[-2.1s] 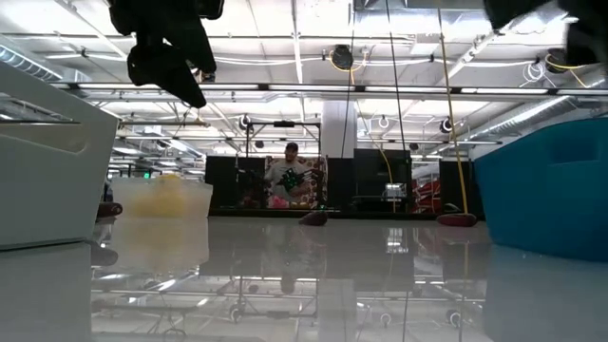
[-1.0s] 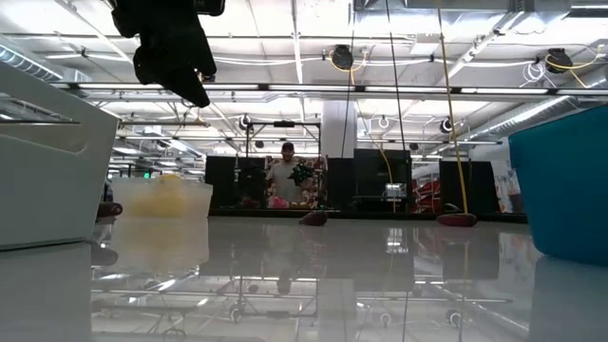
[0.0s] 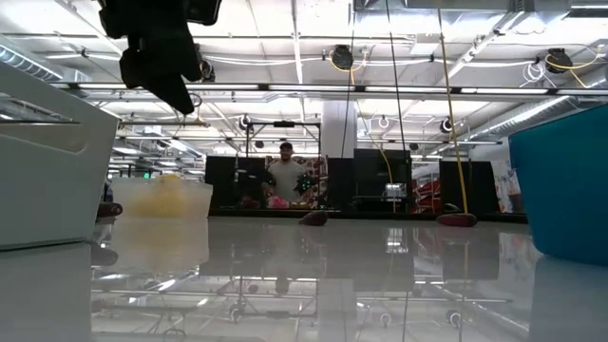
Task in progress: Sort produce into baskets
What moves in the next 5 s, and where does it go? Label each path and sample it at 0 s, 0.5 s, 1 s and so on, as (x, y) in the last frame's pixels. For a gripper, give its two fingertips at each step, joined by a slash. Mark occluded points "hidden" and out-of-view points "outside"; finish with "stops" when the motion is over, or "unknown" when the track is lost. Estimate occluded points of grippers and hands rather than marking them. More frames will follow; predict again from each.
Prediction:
blue plastic basket: (575, 184) (588, 188) (594, 188) (596, 187) (593, 186) (589, 185) (588, 185) (592, 187) (592, 187) (589, 184) (587, 183)
robot's left gripper: (189, 113)/(196, 81) (189, 113)/(195, 81) (168, 99)/(173, 80) (166, 100)/(171, 81) (168, 100)/(172, 83) (170, 100)/(175, 84) (173, 99)/(178, 82) (176, 98)/(182, 81) (186, 94)/(194, 76) (184, 93)/(191, 74) (183, 98)/(191, 81)

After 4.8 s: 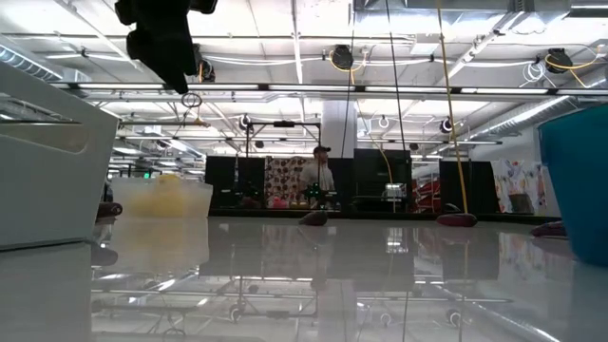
long brownish sweet potato: (99, 209) (99, 209) (99, 209) (108, 208) (117, 207) (136, 175) hidden hidden hidden hidden hidden
robot's left gripper: (184, 94)/(192, 75) (172, 101)/(179, 81) (60, 110)/(40, 101) (26, 184)/outside (6, 212)/outside (26, 185)/outside (170, 85)/(163, 61) (388, 11)/outside outside outside (423, 33)/outside
robot's right gripper: outside outside (578, 35)/(578, 35) (578, 21)/(578, 21) (579, 22)/(579, 22) (577, 23)/(577, 23) (560, 9)/(560, 9) outside outside outside outside

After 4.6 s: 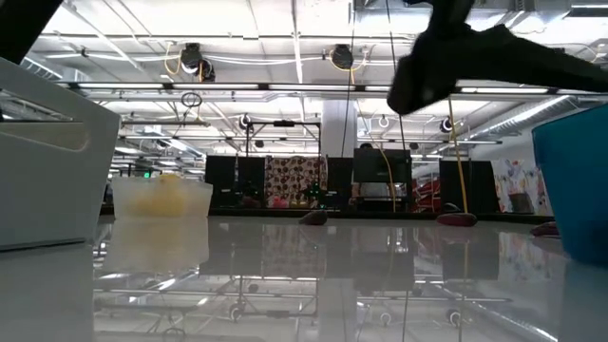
tapered purple sweet potato: (559, 230) (559, 230) (559, 230) (559, 230) (559, 230) (559, 231) hidden (551, 49) hidden hidden hidden
robot's left gripper: outside (363, 30)/outside outside outside (192, 24)/(193, 5) (198, 54)/(205, 18) (203, 22)/outside (206, 18)/outside (212, 20)/outside (283, 46)/(278, 20) (304, 155)/(297, 158)
robot's right gripper: outside outside (528, 95)/(535, 101) (558, 182)/(569, 187) (547, 210)/(571, 215) (558, 240)/(575, 242) (594, 236)/(595, 236) (527, 66)/(528, 70) outside outside outside

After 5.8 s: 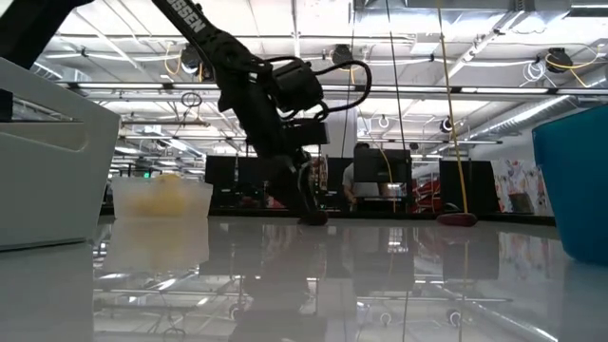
dark purple sweet potato: (313, 219) (309, 219) (335, 157) (380, 53) hidden hidden hidden hidden hidden hidden hidden
reddish sweet potato: (457, 219) (457, 219) (457, 219) (457, 219) (457, 219) (457, 219) (457, 219) (457, 219) (457, 219) (457, 219) (456, 204)
robot's left gripper: (314, 210)/(308, 218) (310, 222)/(304, 227) (307, 213)/(309, 212) (384, 72)/(386, 61) outside outside outside (471, 52)/outside (284, 97)/(276, 80) (224, 117)/(219, 105) (222, 112)/(219, 98)
robot's right gripper: outside outside outside outside outside outside outside (495, 83)/(499, 91) (444, 155)/(457, 161) (432, 210)/(444, 208) (438, 233)/(445, 230)

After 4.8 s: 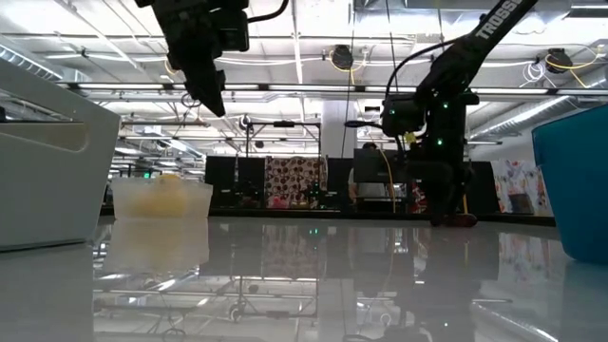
reddish sweet potato: (457, 219) (455, 181) (454, 151) hidden hidden hidden hidden hidden hidden hidden hidden
robot's left gripper: (220, 115)/(216, 102) (238, 86)/(237, 68) outside outside outside outside outside outside (177, 9)/outside (162, 69)/(162, 53) (155, 104)/(157, 90)
robot's right gripper: (435, 232)/(445, 228) (448, 220)/(449, 220) (428, 133)/(428, 134) outside outside (604, 95)/outside (449, 85)/(460, 117) outside/(394, 16) (461, 24)/(460, 37) (482, 58)/(479, 73) (485, 70)/(482, 85)

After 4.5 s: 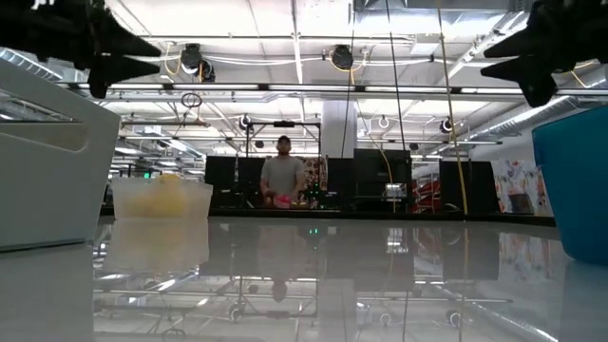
robot's left gripper: (162, 69)/(162, 53) (155, 104)/(157, 90) (161, 91)/(158, 71) (159, 120)/(159, 106) (159, 121)/(158, 109) (156, 131)/(158, 124) stops
robot's right gripper: (482, 58)/(479, 73) (485, 70)/(482, 85) (474, 86)/(470, 103) (477, 93)/(470, 107) (469, 98)/(466, 110) stops

